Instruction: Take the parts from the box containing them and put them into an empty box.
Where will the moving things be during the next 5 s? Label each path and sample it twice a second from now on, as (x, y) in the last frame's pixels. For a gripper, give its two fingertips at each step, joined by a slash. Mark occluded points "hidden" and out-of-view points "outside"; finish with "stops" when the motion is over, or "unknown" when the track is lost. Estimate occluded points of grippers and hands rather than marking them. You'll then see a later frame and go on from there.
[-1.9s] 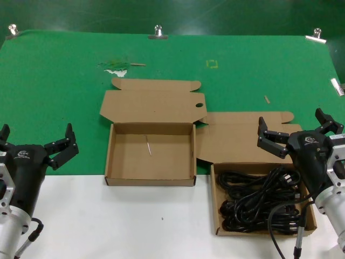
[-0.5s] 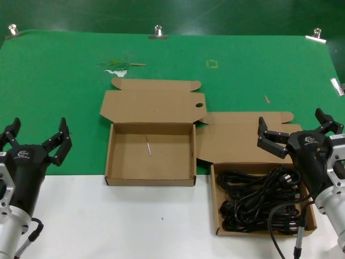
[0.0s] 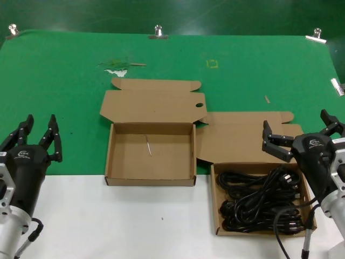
robot's left gripper: (36, 118)/(58, 118) (43, 117)/(52, 117) stops
robot's right gripper: (268, 124)/(323, 114) (241, 125)/(291, 95) (235, 157)/(254, 99) (291, 182)/(265, 132) (302, 211)/(262, 170) (287, 216)/(248, 181) (289, 205)/(248, 175) (282, 197)/(241, 170) (278, 205)/(237, 178) (272, 202)/(238, 179) (262, 203)/(240, 188)

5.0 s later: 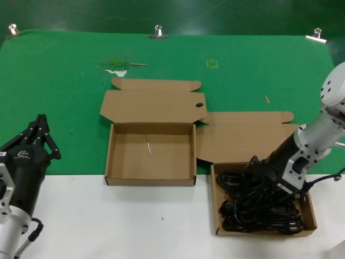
bundled black power cord: (263, 196) (259, 197) (253, 194) (233, 177) (213, 160) (190, 139) (166, 129) (157, 135) (154, 139) (154, 137) (155, 137)
robot's right gripper: (262, 203)/(240, 188) (252, 201)/(243, 195) (252, 199)/(246, 194) (236, 176)/(232, 169) (209, 164)/(206, 157) (186, 143)/(184, 136) (161, 133)/(160, 126) (152, 139)/(151, 133) (148, 145)/(148, 139) (151, 143)/(150, 136) (151, 140)/(150, 133)

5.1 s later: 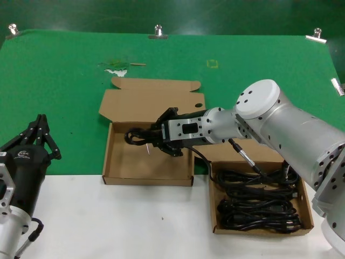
bundled black power cord: (156, 137) (141, 153) (137, 156) stops
robot's left gripper: (46, 117)/(50, 117) (46, 117)/(50, 117) (46, 117)/(50, 117) (43, 117)/(52, 117) (34, 118)/(60, 118) (21, 122)/(70, 122) (16, 124)/(74, 125) stops
robot's right gripper: (151, 140)/(150, 133) (152, 145)/(151, 129) (154, 152)/(151, 119) (154, 158)/(151, 115) (131, 173)/(140, 126) (124, 168)/(149, 125) (147, 150)/(184, 118) (198, 132)/(244, 113) (260, 120)/(314, 112) (263, 119)/(318, 112) (263, 119)/(318, 112)

